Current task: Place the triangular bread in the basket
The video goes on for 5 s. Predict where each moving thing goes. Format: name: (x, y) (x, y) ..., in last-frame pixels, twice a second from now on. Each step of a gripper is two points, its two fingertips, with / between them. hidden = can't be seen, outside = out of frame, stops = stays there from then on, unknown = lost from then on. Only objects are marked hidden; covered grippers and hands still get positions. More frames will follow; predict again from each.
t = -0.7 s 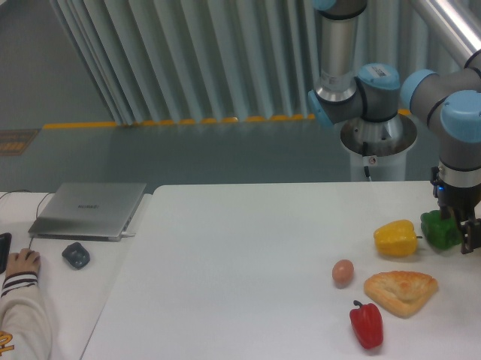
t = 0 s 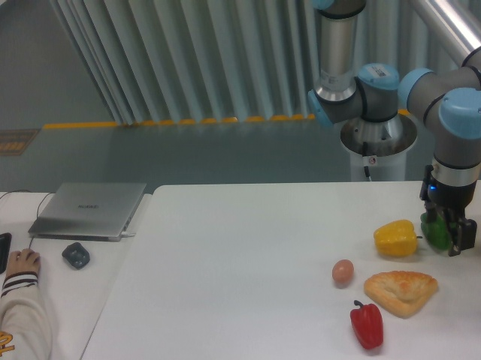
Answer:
triangular bread: (401, 292) (401, 292) (401, 292) (401, 292) (400, 292) (413, 286) (443, 269) (479, 245) hidden hidden hidden
gripper: (451, 251)/(430, 221) (431, 264)/(403, 237) (413, 283)/(387, 255) (416, 289)/(391, 260) (413, 295)/(390, 267) (413, 287)/(401, 274) (447, 264)/(434, 254) outside outside outside outside

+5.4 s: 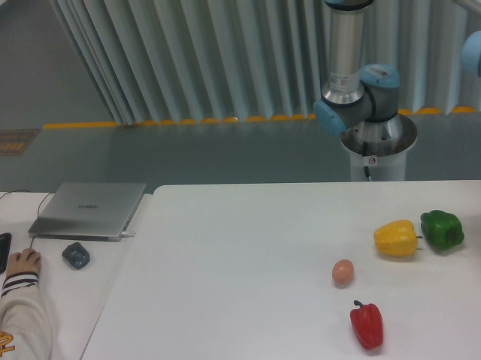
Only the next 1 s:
gripper: outside outside/(476, 189) (479, 238)/(467, 206)

